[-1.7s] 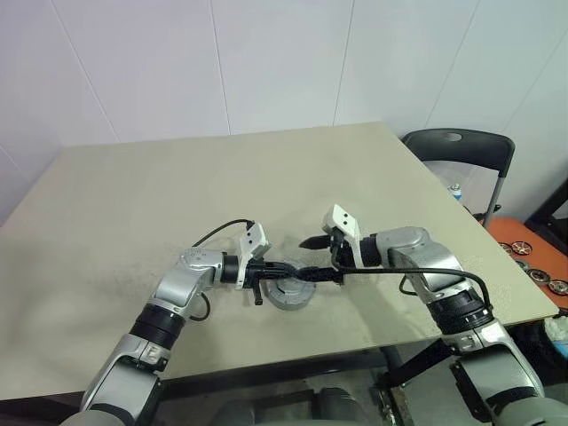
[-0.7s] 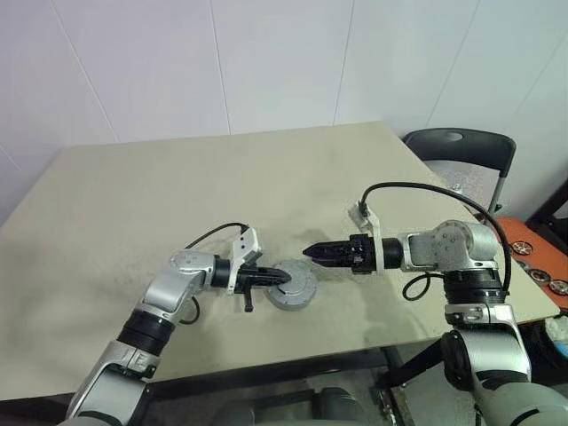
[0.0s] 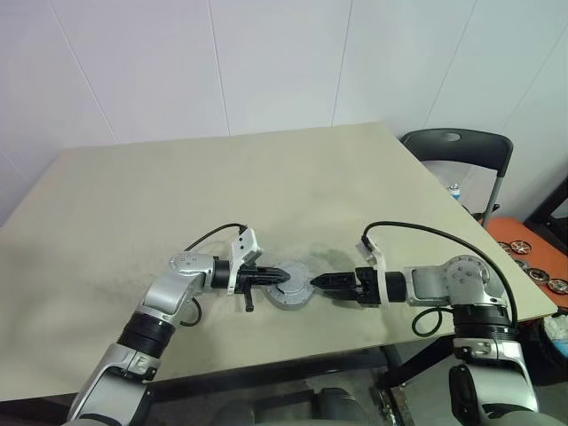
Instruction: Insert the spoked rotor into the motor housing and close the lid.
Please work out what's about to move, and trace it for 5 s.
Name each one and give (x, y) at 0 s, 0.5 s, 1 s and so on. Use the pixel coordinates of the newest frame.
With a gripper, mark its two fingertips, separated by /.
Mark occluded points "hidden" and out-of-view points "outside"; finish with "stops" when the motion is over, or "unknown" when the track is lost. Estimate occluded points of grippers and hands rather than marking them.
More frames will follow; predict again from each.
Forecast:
grey round motor housing with lid: (290, 285) (285, 284) (279, 283) (280, 282) (287, 283) (293, 283) (291, 282) (286, 280) (277, 274) (270, 255) (263, 232)
left gripper: (290, 275)/(289, 279) (287, 272)/(287, 276) (284, 269)/(284, 273) (284, 268)/(284, 272) (284, 268)/(284, 272) (284, 269)/(283, 272) (282, 268)/(282, 271) (278, 264)/(278, 268) (265, 258)/(265, 261) (237, 240)/(239, 243) (224, 224)/(223, 229)
right gripper: (310, 282)/(319, 292) (297, 278)/(309, 290) (285, 273)/(299, 288) (285, 273)/(298, 287) (294, 275)/(305, 289) (303, 277)/(311, 291) (303, 276)/(310, 290) (297, 272)/(304, 287) (288, 265)/(296, 280) (282, 249)/(288, 266) (275, 227)/(280, 246)

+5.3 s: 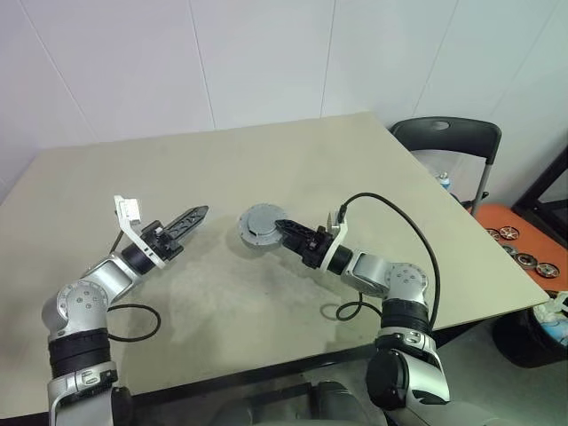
grey round motor housing with lid: (264, 226) (264, 221) (265, 216) (262, 210) (259, 209) (259, 209) (258, 208) (258, 207) (256, 208) (239, 201) (185, 208)
left gripper: (208, 207)/(203, 216) (224, 208)/(219, 219) (240, 209)/(236, 222) (245, 213)/(242, 227) (252, 208)/(248, 226) (261, 196)/(255, 219) (269, 196)/(262, 218) (270, 195)/(263, 217) (268, 197)/(262, 217) (249, 189)/(245, 208) (196, 194)/(194, 214)
right gripper: (275, 222)/(280, 241) (276, 216)/(280, 235) (276, 211)/(280, 230) (274, 204)/(278, 224) (271, 203)/(276, 223) (271, 203)/(275, 223) (270, 202)/(274, 223) (269, 201)/(274, 222) (269, 201)/(274, 224) (269, 203)/(275, 225) (266, 209)/(271, 229)

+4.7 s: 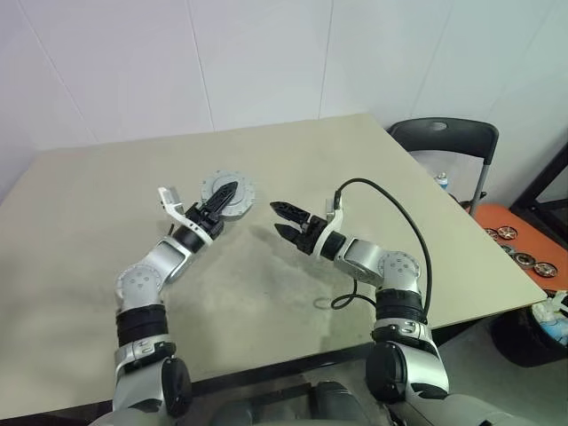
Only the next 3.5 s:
grey round motor housing with lid: (228, 195) (156, 216) (122, 249) (112, 259) (102, 266) (101, 266) (106, 265) (110, 264)
left gripper: (237, 182)/(234, 201) (168, 203)/(168, 222) (135, 235)/(135, 253) (97, 246)/(97, 261) (41, 253)/(38, 264) (79, 198)/(57, 196) (189, 222)/(195, 250) (189, 233)/(197, 258)
right gripper: (270, 204)/(274, 225) (263, 212)/(269, 232) (263, 215)/(270, 234) (263, 217)/(270, 236) (263, 218)/(270, 237) (272, 204)/(283, 210) (271, 217)/(272, 252) (272, 224)/(273, 256)

